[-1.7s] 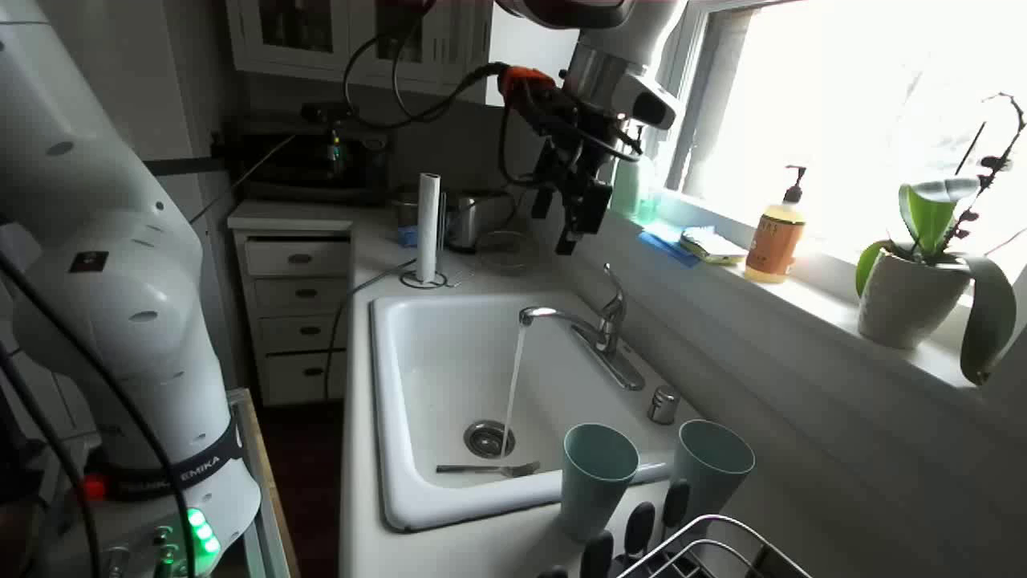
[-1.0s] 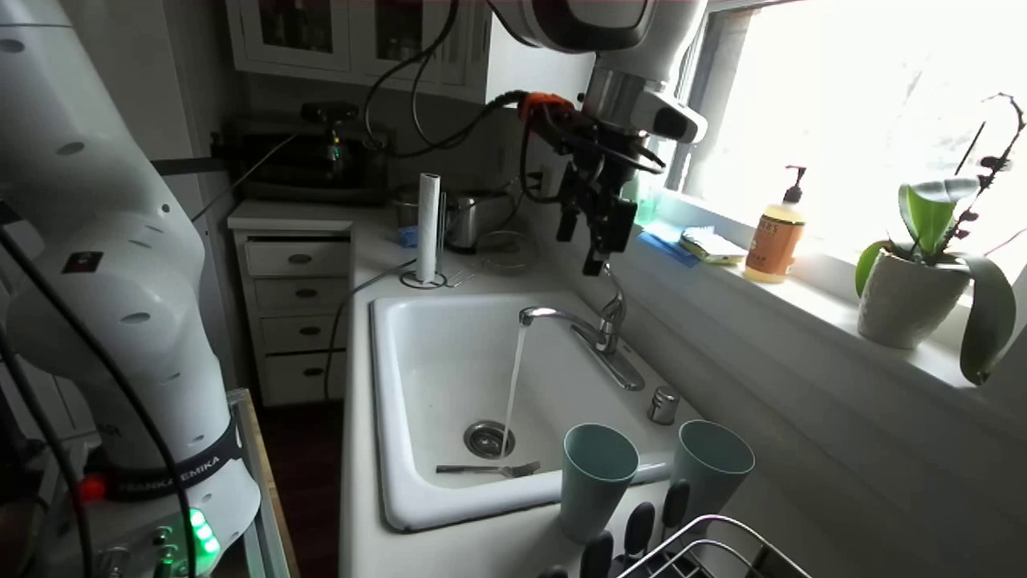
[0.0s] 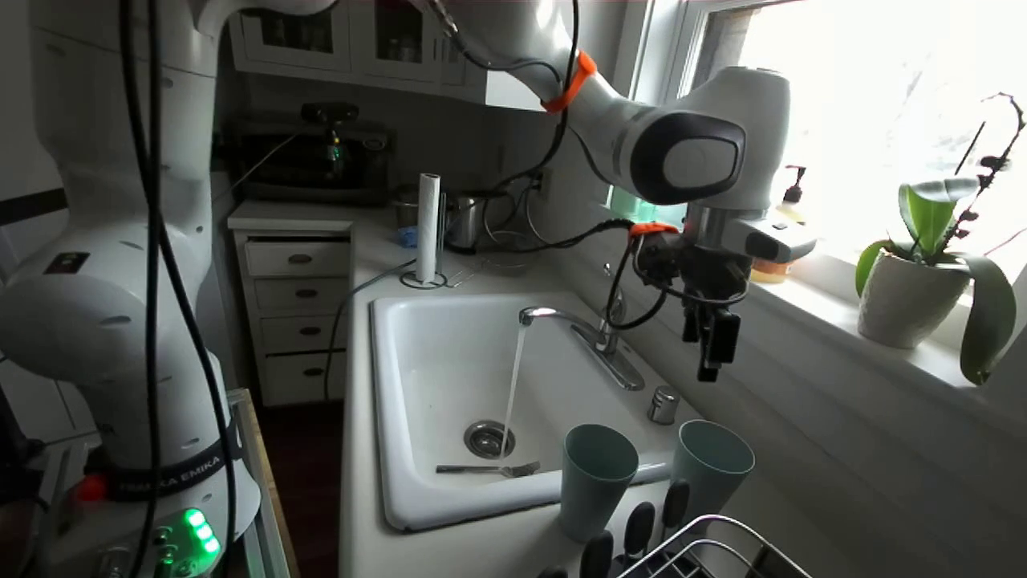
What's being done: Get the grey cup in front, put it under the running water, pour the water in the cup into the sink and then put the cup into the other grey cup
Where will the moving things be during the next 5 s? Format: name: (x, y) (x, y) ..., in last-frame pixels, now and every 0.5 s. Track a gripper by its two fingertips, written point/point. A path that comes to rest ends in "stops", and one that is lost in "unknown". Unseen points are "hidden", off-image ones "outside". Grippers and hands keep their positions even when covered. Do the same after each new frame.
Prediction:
grey-green plastic cup: (706, 474) (706, 474) (706, 474) (710, 476) (708, 473) (687, 435) (654, 389) (614, 368) (605, 373) (581, 388) (557, 396)
gripper: (704, 378)/(689, 343) (733, 416)/(724, 379) (735, 442)/(732, 406) (730, 452)/(730, 435) (716, 443)/(716, 442) (697, 407)/(697, 406) (663, 356)/(664, 355) (623, 344)/(623, 343) (623, 346)/(624, 345) (594, 369)/(595, 368) (572, 378)/(573, 377)

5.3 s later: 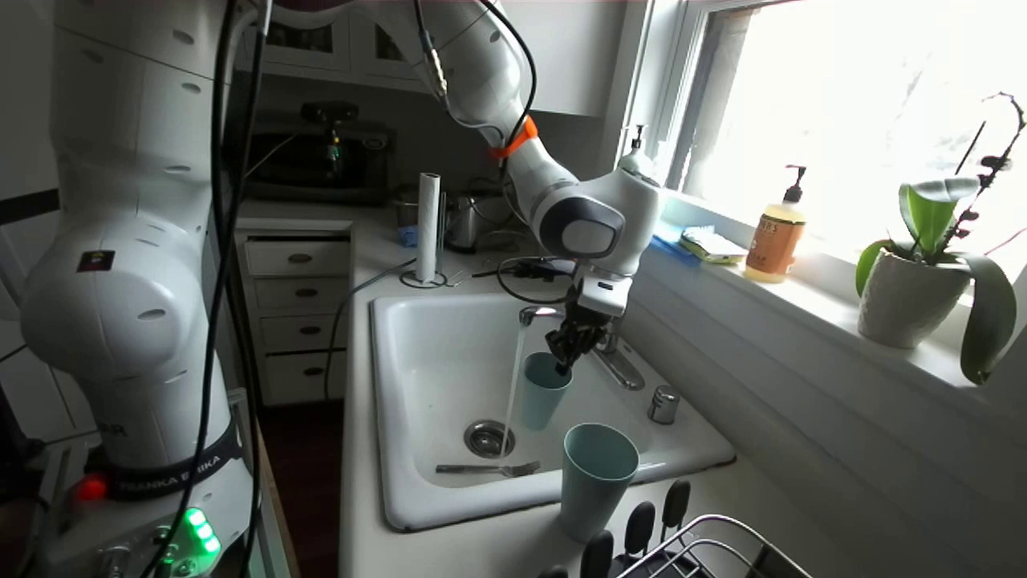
grey-green plastic cup: (544, 390) (532, 380) (533, 379) (536, 383) (568, 382) (601, 357) (630, 313) (652, 259) (648, 215) (640, 174) (649, 166)
gripper: (560, 373)/(562, 372) (549, 364)/(550, 364) (550, 363)/(552, 362) (553, 365)/(554, 365) (581, 363)/(582, 362) (607, 328)/(608, 327) (623, 286)/(624, 284) (652, 232)/(652, 230) (633, 190)/(633, 188) (622, 147)/(622, 145) (630, 139)/(629, 137)

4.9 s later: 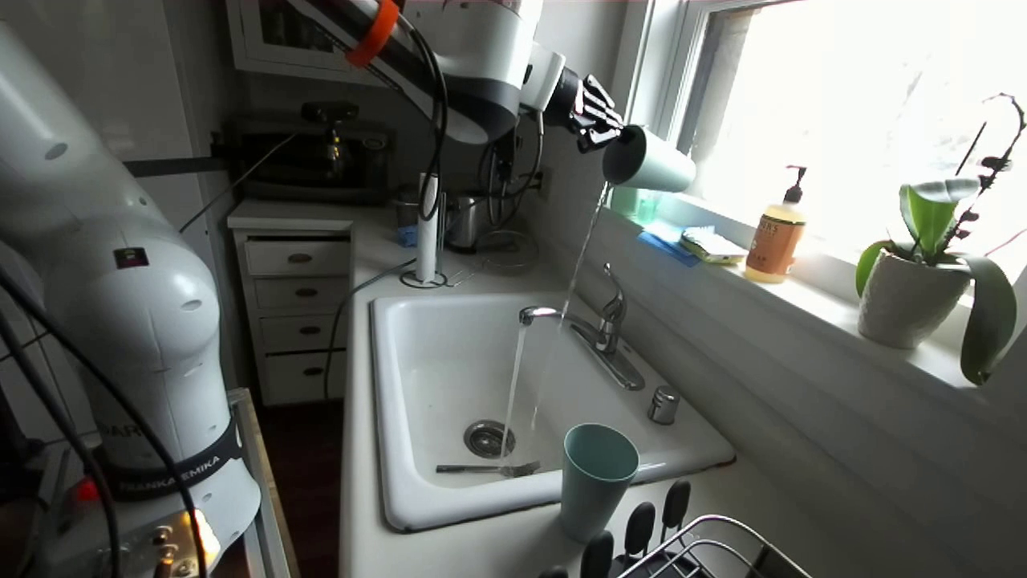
grey-green plastic cup: (648, 161) (651, 198) (653, 236) (655, 267) (653, 250) (648, 200) (654, 172) (655, 165) (670, 206) (663, 261) (652, 292)
gripper: (629, 138)/(628, 136) (637, 167)/(637, 165) (639, 216)/(638, 214) (636, 248)/(636, 246) (635, 246)/(635, 244) (622, 181)/(622, 179) (628, 151)/(627, 149) (625, 144)/(624, 142) (642, 181)/(641, 179) (642, 243)/(641, 241) (639, 271)/(639, 269)

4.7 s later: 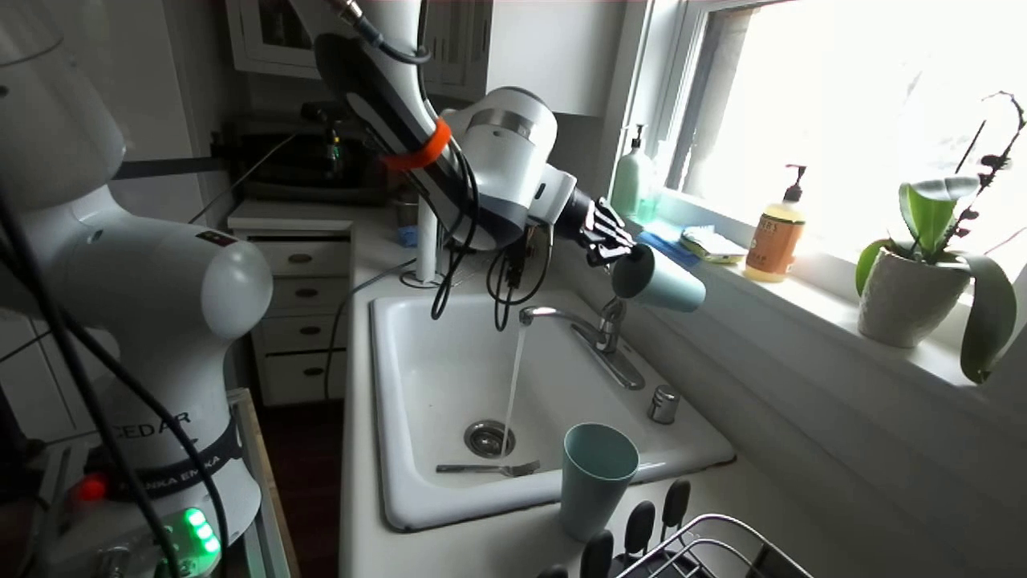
grey-green plastic cup: (658, 279) (649, 299) (640, 318) (634, 331) (634, 333) (639, 336) (656, 348) (646, 369) (635, 383) (631, 396) (626, 409)
gripper: (638, 255)/(638, 253) (637, 280)/(637, 279) (625, 301)/(626, 300) (632, 298)/(632, 297) (629, 299)/(629, 298) (627, 299)/(626, 298) (644, 304)/(642, 303) (635, 324)/(634, 323) (624, 339)/(622, 338) (611, 355)/(610, 354) (614, 367)/(613, 366)

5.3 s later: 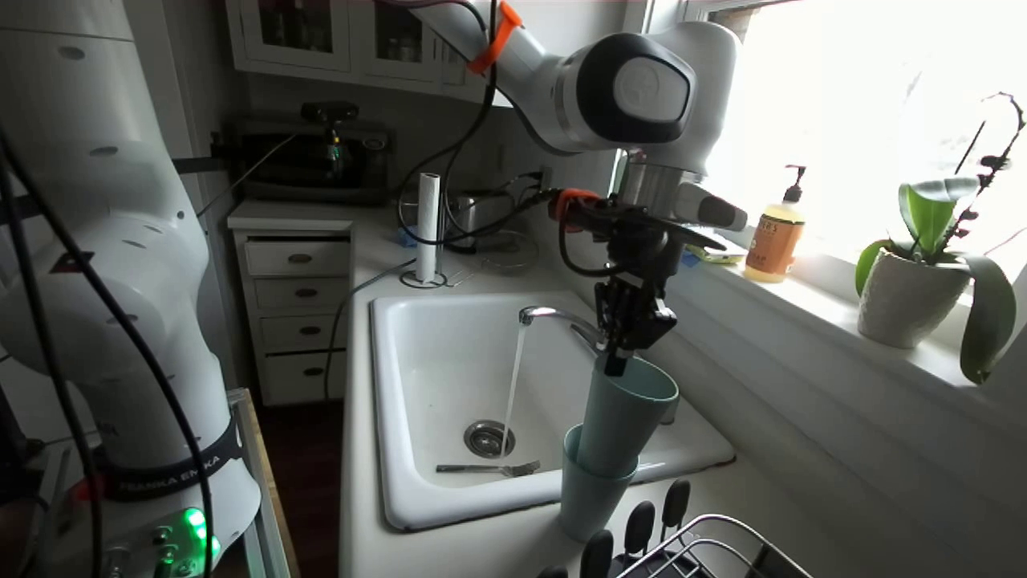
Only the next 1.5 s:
grey-green plastic cup: (624, 416) (603, 454) stops
gripper: (613, 375)/(611, 374) (610, 390)/(600, 380) (622, 387)/(593, 362) (627, 337)/(591, 311)

